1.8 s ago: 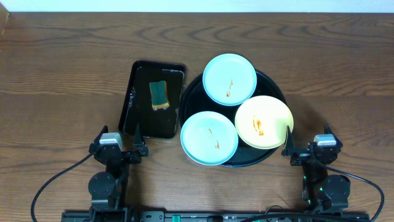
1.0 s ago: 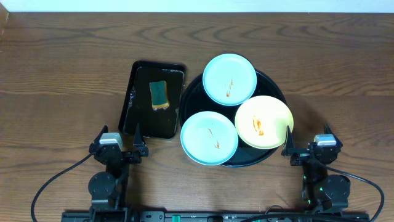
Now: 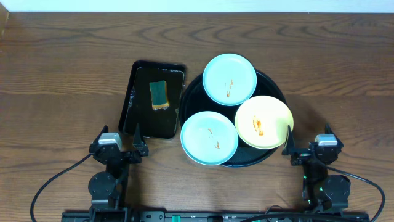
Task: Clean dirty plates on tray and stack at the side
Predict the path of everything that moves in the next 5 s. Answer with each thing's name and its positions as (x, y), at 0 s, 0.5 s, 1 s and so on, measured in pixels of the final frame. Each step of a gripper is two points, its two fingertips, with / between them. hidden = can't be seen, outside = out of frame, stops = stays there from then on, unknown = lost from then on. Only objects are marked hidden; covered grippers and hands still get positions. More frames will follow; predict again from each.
robot's left gripper: (107, 127)/(137, 125) (107, 122)/(137, 120) (113, 112)/(143, 109) (112, 107)/(142, 103) (118, 72)/(143, 70) (139, 88)/(161, 88) (142, 92)/(164, 91) (146, 89)/(168, 88) (149, 96)/(168, 95) (157, 96)/(158, 96) (153, 92)/(155, 92)
robot's right gripper: (289, 126)/(324, 125) (289, 128)/(323, 128) (288, 120)/(322, 121) (288, 112)/(322, 114) (289, 111)/(322, 113) (289, 110)/(322, 113) (289, 111)/(323, 113) (289, 112)/(323, 114) (289, 113)/(323, 115) (289, 113)/(322, 116) (290, 116)/(323, 118)

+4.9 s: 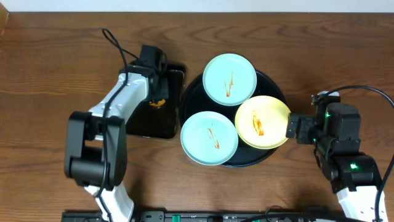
green and orange sponge: (158, 93) (156, 94) (155, 94) (155, 95) (153, 85) (145, 63) (137, 44) (129, 25) (124, 14) (123, 15) (126, 33)
robot's left gripper: (154, 93)/(156, 93) (152, 96)/(153, 96) (151, 97)/(153, 97) (151, 97)/(153, 97) (151, 92)/(152, 92) (142, 65)/(143, 65) (132, 46)/(133, 46) (128, 25)/(129, 25) (117, 9)/(119, 9) stops
robot's right gripper: (290, 115)/(323, 117) (286, 120)/(314, 122) (286, 124)/(300, 125) (288, 126)/(296, 127) (291, 124)/(291, 124) stops

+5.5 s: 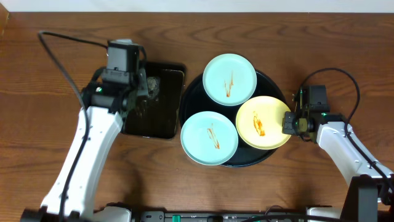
green and orange sponge: (134, 76) (147, 91) (190, 94) (230, 100) (261, 119) (269, 133) (264, 127) (260, 120) (257, 114) (244, 110) (223, 108)
robot's left gripper: (128, 80)/(129, 80) (146, 93)/(147, 93) (174, 98)/(175, 98) (235, 98)/(236, 98) (266, 119)/(267, 119) (268, 136)/(269, 136) (260, 130)/(261, 130) (246, 114)/(247, 114) (259, 121)/(260, 122) (225, 111)/(226, 112) (204, 109)/(205, 109)

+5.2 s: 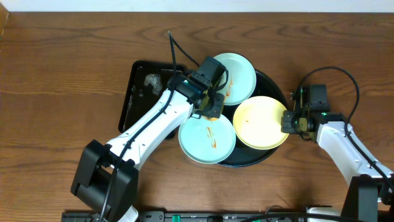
green and orange sponge: (214, 107) (252, 115) (253, 121) (232, 109) (211, 96) (206, 95) stops
yellow plate: (262, 123) (262, 123) (261, 121) (264, 121) (267, 120) (271, 122) (271, 124) (274, 125) (287, 127) (301, 129) (307, 129)
robot's left gripper: (213, 106)/(215, 107) (249, 116)/(250, 117) (248, 120)/(249, 120) (244, 102)/(245, 102) (207, 96)/(209, 96) (202, 94)/(203, 94) stops
robot's right gripper: (289, 122)/(289, 122) (289, 123)/(289, 123) (288, 124)/(288, 124) (288, 125)/(288, 125) (295, 119)/(295, 119) (300, 119)/(300, 119) (297, 127)/(297, 127) (302, 118)/(302, 118) (305, 96)/(305, 96) (302, 95)/(302, 95) (305, 103)/(339, 110)

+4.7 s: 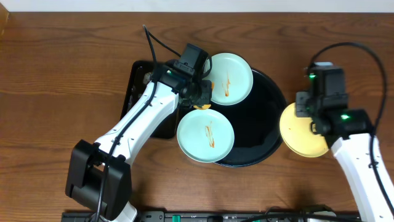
yellow plate: (307, 129) (307, 129) (307, 129) (305, 129) (304, 129) (302, 128) (298, 118) (293, 108) (285, 100) (276, 99) (269, 98)
robot's right gripper: (306, 96)/(318, 97) (315, 108)/(344, 118) (321, 135)/(338, 146) (320, 143)/(331, 152) (323, 149)/(324, 150) (323, 146)/(323, 146) (329, 131)/(329, 131) (323, 113)/(323, 113) (316, 104)/(316, 104) (298, 100)/(298, 100) (294, 103)/(294, 103)

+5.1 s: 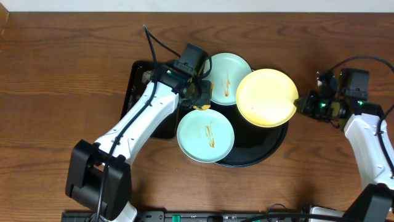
green and orange sponge: (204, 95) (204, 95) (204, 95) (204, 95) (204, 96) (213, 95) (219, 93) (207, 90) (196, 87) stops
yellow plate: (267, 98) (266, 102) (268, 104) (268, 106) (266, 104) (267, 106) (270, 105) (279, 96) (285, 91) (284, 83) (282, 76)
robot's left gripper: (201, 96)/(202, 96) (201, 96)/(202, 96) (201, 96)/(202, 96) (201, 96)/(202, 96) (200, 97)/(202, 97) (202, 96)/(203, 96) (224, 99)/(226, 99) (198, 90)/(199, 90) (193, 88)/(194, 88) stops
robot's right gripper: (295, 102)/(295, 102) (294, 106)/(294, 106) (300, 111)/(300, 111) (300, 107)/(300, 107) (295, 108)/(295, 108) (296, 115)/(296, 115) (294, 110)/(294, 110) (309, 86)/(309, 86) (301, 72)/(301, 72) (294, 70)/(294, 70) (290, 61)/(290, 61)

